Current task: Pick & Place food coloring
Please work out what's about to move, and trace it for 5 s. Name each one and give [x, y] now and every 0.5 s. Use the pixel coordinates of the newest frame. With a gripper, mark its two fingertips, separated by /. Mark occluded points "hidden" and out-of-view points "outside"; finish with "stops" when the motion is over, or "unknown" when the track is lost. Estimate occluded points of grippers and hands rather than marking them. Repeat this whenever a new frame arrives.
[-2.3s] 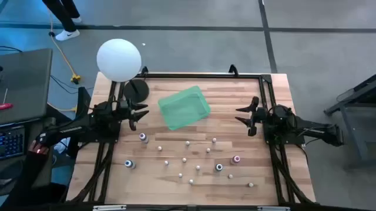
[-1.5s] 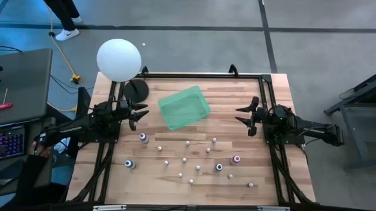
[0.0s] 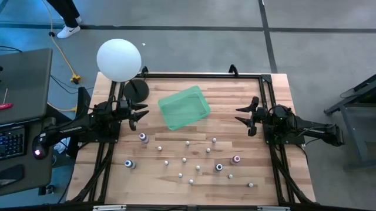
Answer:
robot's left gripper: [148, 106]/[149, 111] [148, 106]/[149, 111] [148, 106]/[149, 111] [148, 106]/[149, 111] [148, 106]/[149, 111] [148, 106]/[149, 110] [148, 106]/[148, 109] [145, 102]/[145, 105] stops
robot's right gripper: [235, 117]/[236, 110] [235, 117]/[236, 110] [235, 117]/[236, 110] [235, 117]/[236, 110] [235, 117]/[236, 110] [235, 117]/[236, 110] [241, 125]/[239, 118] [245, 158]/[239, 152] [237, 160]/[232, 154] [236, 161]/[231, 155] [233, 158]/[232, 156]

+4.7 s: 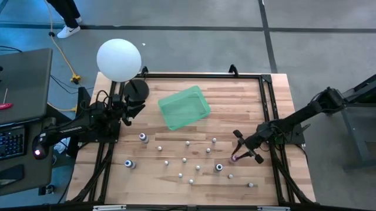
pink food coloring bottle: [234, 159] [229, 152] [214, 107] [199, 99] [193, 95] stops
purple food coloring bottle: [144, 138] [144, 138] [144, 138] [144, 138] [144, 138] [144, 138] [144, 138] [144, 138] [144, 138] [145, 140] [150, 132]
robot's left gripper: [145, 102]/[145, 105] [145, 100]/[146, 103] [144, 98]/[145, 101] [144, 98]/[145, 101] [145, 100]/[147, 103] [146, 101]/[147, 105] [149, 120]/[147, 125] [148, 131]/[145, 135] [150, 139]/[147, 144] [150, 139]/[149, 142] [155, 127]/[155, 127]
robot's right gripper: [235, 160]/[232, 156] [229, 152]/[228, 150] [218, 106]/[218, 104] [197, 92]/[197, 91] [187, 92]/[188, 90] [186, 90]/[189, 86] [194, 103]/[195, 97] [194, 114]/[195, 109] stops

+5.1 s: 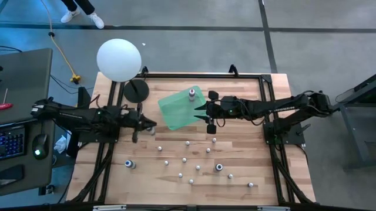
purple food coloring bottle: [151, 130] [179, 108] [182, 101] [179, 100] [178, 103] stops
black food coloring bottle: [218, 168] [218, 168] [218, 168] [218, 168] [218, 168] [218, 168] [218, 168] [218, 168] [216, 164] [213, 159] [211, 153]
robot's left gripper: [158, 124]/[158, 124] [188, 103]/[188, 103] [188, 96]/[188, 96] [186, 89]/[187, 90] [187, 90]/[188, 90] [188, 89]/[190, 91] [180, 97]/[181, 101] [178, 120]/[178, 124] stops
robot's right gripper: [194, 116]/[195, 110] [194, 114]/[195, 108] [204, 114]/[205, 108] [204, 116]/[205, 110] [204, 116]/[205, 110] [204, 117]/[205, 111] [215, 147]/[214, 141] [217, 170]/[215, 165] [218, 168]/[216, 163] [216, 169]/[215, 164] [211, 160]/[211, 158]

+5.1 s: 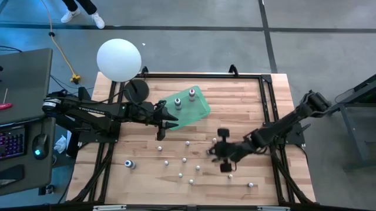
black food coloring bottle: [210, 152] [202, 114] [198, 97] stops
blue food coloring bottle: [130, 164] [130, 164] [130, 164] [130, 164] [130, 164] [130, 165] [129, 166] [139, 160] [159, 133] [166, 106] [166, 104]
robot's left gripper: [178, 120]/[179, 125] [178, 118]/[179, 123] [178, 118]/[179, 123] [177, 124]/[177, 128] [151, 147]/[148, 151] [133, 155]/[132, 159] [126, 164]/[126, 169] [130, 165]/[130, 165] [158, 127]/[158, 128] [164, 106]/[164, 106] [167, 101]/[168, 103]
robot's right gripper: [208, 151]/[208, 149] [199, 102]/[199, 100] [196, 94]/[197, 92] [195, 96]/[197, 92] [200, 98]/[201, 93] [199, 106]/[200, 101] [200, 104]/[201, 100] [200, 105]/[201, 100] [199, 106]/[200, 102] stops

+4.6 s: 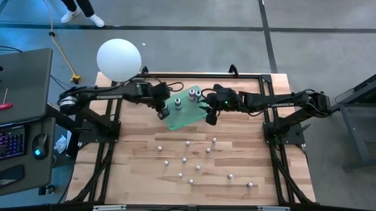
small white-capped bottle: [187, 144] [187, 144] [187, 144] [187, 144] [188, 128] [189, 112] [189, 104] stops
robot's left gripper: [164, 105]/[164, 105] [166, 102]/[167, 103] [169, 94]/[171, 97] [170, 91]/[172, 95] [169, 92]/[171, 95] [169, 92]/[171, 96] [172, 93]/[174, 97] [172, 93]/[174, 97] [172, 93]/[174, 97] [173, 98]/[175, 102] [167, 117]/[168, 121]
robot's right gripper: [199, 107]/[201, 102] [199, 109]/[200, 104] [192, 138]/[191, 133] [187, 145]/[187, 140] [186, 143]/[186, 140] [187, 116]/[187, 115] [187, 100]/[188, 99] [187, 102]/[189, 99] [184, 111]/[185, 108] [208, 143]/[208, 139] [213, 142]/[213, 138]

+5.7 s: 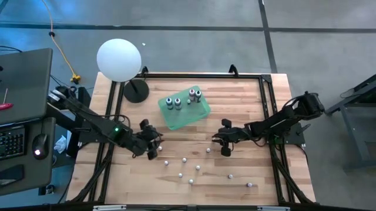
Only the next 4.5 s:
small white-capped bottle: [213, 139] [198, 117] [189, 103] hidden hidden hidden [197, 108] stops
robot's left gripper: [163, 136]/[164, 140] [165, 136]/[166, 141] [164, 140]/[166, 145] [164, 141]/[166, 146] [159, 149]/[159, 154] [159, 145]/[160, 149] [162, 147]/[162, 150] [173, 141]/[174, 143] [174, 111]/[175, 112] [171, 110]/[172, 111]
robot's right gripper: [211, 141]/[212, 138] [195, 113]/[196, 111] [188, 103]/[189, 101] [184, 103]/[186, 100] [183, 116]/[184, 112] [186, 134]/[187, 130] [189, 141]/[189, 137] [200, 140]/[200, 135] [206, 145]/[207, 141] [207, 151]/[207, 147]

